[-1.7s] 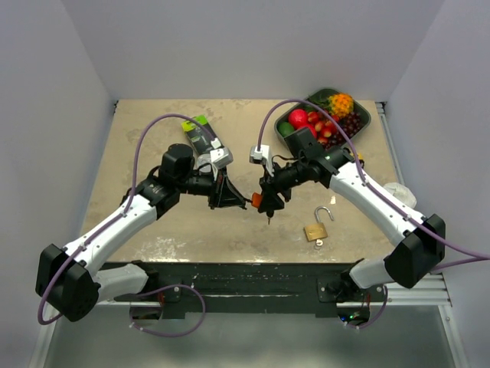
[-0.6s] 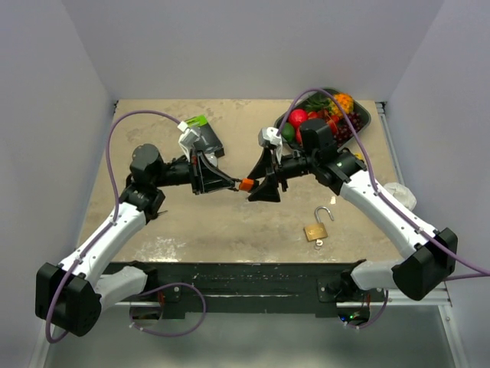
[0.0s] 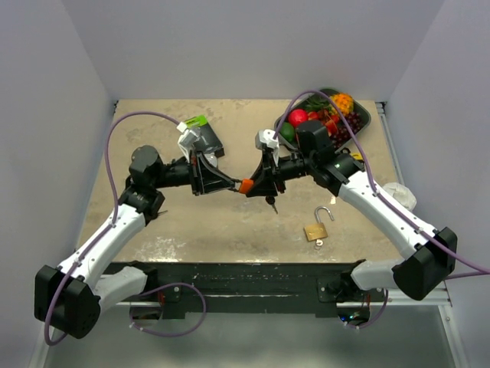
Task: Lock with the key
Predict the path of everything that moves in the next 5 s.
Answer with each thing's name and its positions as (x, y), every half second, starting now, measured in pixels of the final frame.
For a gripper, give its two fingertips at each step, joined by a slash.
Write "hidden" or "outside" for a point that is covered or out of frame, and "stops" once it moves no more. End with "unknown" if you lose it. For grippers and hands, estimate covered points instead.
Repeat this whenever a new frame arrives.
orange padlock: (244, 186) (245, 189) (245, 190) (246, 191) (245, 194) (245, 197) (241, 195) (230, 192) (230, 192) (231, 192) (229, 185)
black-headed keys: (271, 202) hidden hidden (266, 201) (266, 207) (265, 213) (258, 211) (244, 206) (245, 206) (246, 206) (245, 200)
robot's left gripper: (234, 182)/(234, 182) (235, 186)/(236, 186) (239, 186)/(239, 186) (240, 186)/(240, 186) (242, 185)/(242, 186) (244, 194)/(244, 195) (235, 188)/(235, 188) (227, 183)/(227, 184) (226, 183)/(226, 184) (226, 183)/(226, 183) (225, 176)/(225, 176)
robot's right gripper: (246, 193)/(246, 187) (245, 197)/(245, 192) (245, 198)/(245, 193) (244, 198)/(244, 193) (244, 198)/(243, 193) (243, 205)/(242, 199) (240, 203)/(239, 185) (247, 196)/(246, 180) (243, 201)/(242, 191) (242, 199)/(242, 199) (243, 195)/(243, 194)

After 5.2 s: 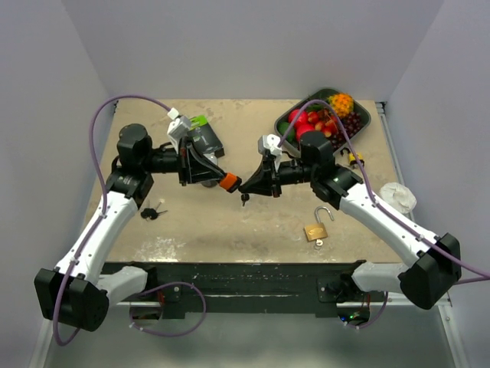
orange padlock: (228, 181) (229, 180) (225, 179) (206, 188) (189, 201) (179, 228) (179, 230) (181, 221) stops
black-headed keys: (244, 196) (246, 192) (247, 194) (253, 206) (259, 215) (258, 215) (257, 215) (257, 215) (253, 214) (231, 217) (207, 220)
robot's left gripper: (222, 171)/(222, 172) (220, 170)/(220, 171) (217, 164)/(217, 164) (198, 145)/(198, 145) (187, 198)/(187, 199) (180, 225)/(180, 225) (181, 224)/(181, 225) (183, 212)/(183, 215) (184, 203)/(183, 207) (167, 191)/(170, 211) (177, 212)/(182, 236)
robot's right gripper: (243, 190)/(243, 189) (247, 186)/(247, 185) (250, 190)/(250, 189) (259, 212)/(259, 212) (260, 211)/(260, 210) (260, 212)/(260, 212) (259, 212)/(259, 212) (259, 211)/(259, 211) (256, 209)/(256, 209) (231, 213)/(231, 213) (208, 216)/(208, 215)

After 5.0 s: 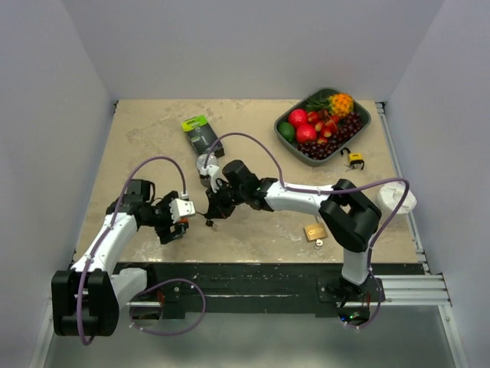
small silver keys: (353, 168) (353, 168) (353, 168) (353, 168) (353, 168) hidden hidden (353, 168) (353, 168) (353, 168) (360, 174)
robot's left gripper: (177, 212)/(182, 236) (174, 208)/(181, 230) (173, 208)/(181, 227) (172, 205)/(180, 225) (169, 196)/(180, 217) (155, 176)/(173, 196) (152, 158)/(174, 172) (154, 156)/(176, 170) stops
robot's right gripper: (208, 216)/(208, 215) (201, 211)/(201, 211) (198, 208)/(198, 208) (198, 207)/(199, 206) (200, 212)/(205, 207) (226, 178)/(238, 162) (337, 158)/(361, 151) (350, 165)/(372, 162) (345, 157)/(364, 153) (349, 161)/(362, 159) (353, 168)/(365, 166)

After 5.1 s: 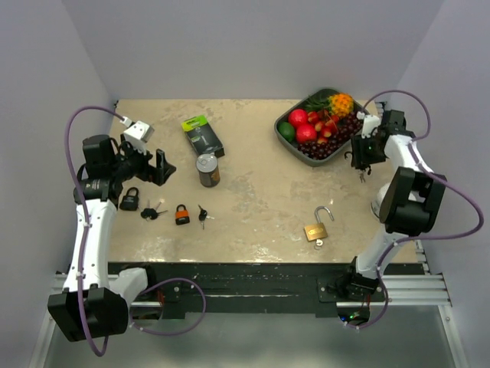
yellow padlock: (356, 159) (319, 164) (263, 179) (253, 195) (251, 198) (250, 200) (250, 198) (250, 192) (250, 195) (252, 201) (250, 203)
small silver keys: (362, 176) (330, 177) (283, 186) hidden hidden hidden (271, 211) (273, 208) (273, 209) (276, 214) hidden
robot's left gripper: (152, 156)/(174, 167) (168, 153)/(185, 170) (222, 178)/(226, 195) (239, 194)/(241, 206) (244, 199)/(244, 200) (241, 201)/(241, 201) (240, 193)/(240, 194) (239, 188)/(239, 188) (239, 190)/(239, 191) (244, 196)/(244, 197) (247, 200)/(247, 200)
robot's right gripper: (353, 165)/(365, 163) (310, 166)/(318, 159) (265, 189)/(268, 176) (258, 201)/(259, 187) (255, 205)/(256, 190) (261, 205)/(264, 176) (262, 212)/(261, 183) (253, 205)/(252, 194) (252, 206)/(251, 197) (253, 212)/(252, 204) (251, 215)/(250, 208)

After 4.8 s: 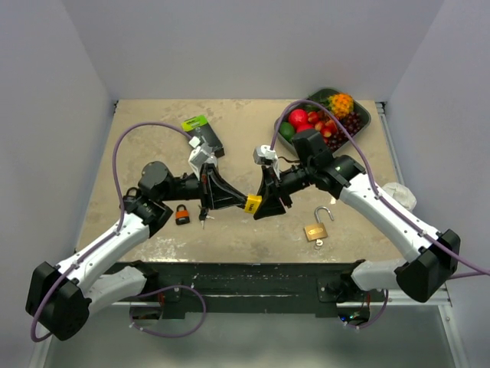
yellow padlock: (250, 203) (250, 203) (250, 205) (241, 198) (237, 195) (237, 195) (224, 178) (218, 177) (216, 188) (215, 200) (218, 212)
small silver keys: hidden hidden hidden (252, 199) (252, 200) (252, 201) (262, 204) (256, 218) (251, 222) stops
robot's left gripper: (247, 199)/(247, 200) (247, 200)/(247, 200) (245, 200)/(245, 201) (231, 186)/(231, 187) (231, 188)/(231, 189) (231, 188)/(231, 189) (215, 171)/(216, 171) (211, 171)/(211, 171) (209, 183)/(210, 184) (210, 196)/(210, 196) (211, 204)/(211, 205)
robot's right gripper: (252, 215)/(250, 208) (250, 215)/(248, 208) (250, 217)/(248, 210) (259, 197)/(258, 183) (250, 199)/(249, 185) (248, 197)/(248, 197) (265, 201)/(265, 201) (258, 220)/(258, 220) (249, 220)/(249, 220) (244, 215)/(253, 201) (258, 226)/(258, 194)

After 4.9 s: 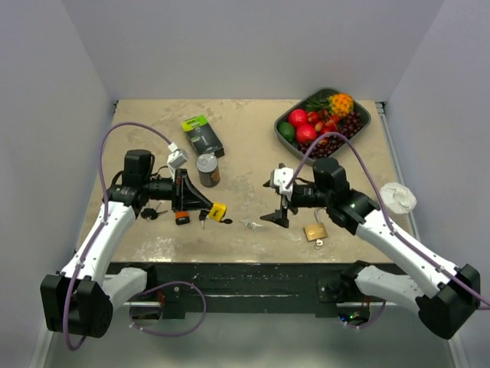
yellow padlock: (217, 211) (221, 216) (225, 220) (226, 221) (227, 224) (227, 224) (228, 226) (228, 229) (228, 232) (229, 232) (227, 226)
robot's left gripper: (211, 204)/(211, 205) (216, 209)/(216, 209) (221, 213)/(220, 213) (221, 214)/(221, 214) (222, 216)/(222, 217) (223, 216)/(223, 216) (224, 218)/(223, 218) (224, 222)/(224, 222) (225, 222)/(225, 223) (226, 223)/(226, 224) (225, 217)/(225, 217)
robot's right gripper: (260, 217)/(262, 187) (238, 231)/(238, 197) (237, 227)/(237, 199) (240, 236)/(237, 206) (238, 239)/(233, 211) (237, 233)/(233, 215) (236, 233)/(233, 218) (235, 234)/(233, 224) (235, 236)/(233, 227) (235, 234)/(235, 227) (238, 228)/(239, 218)

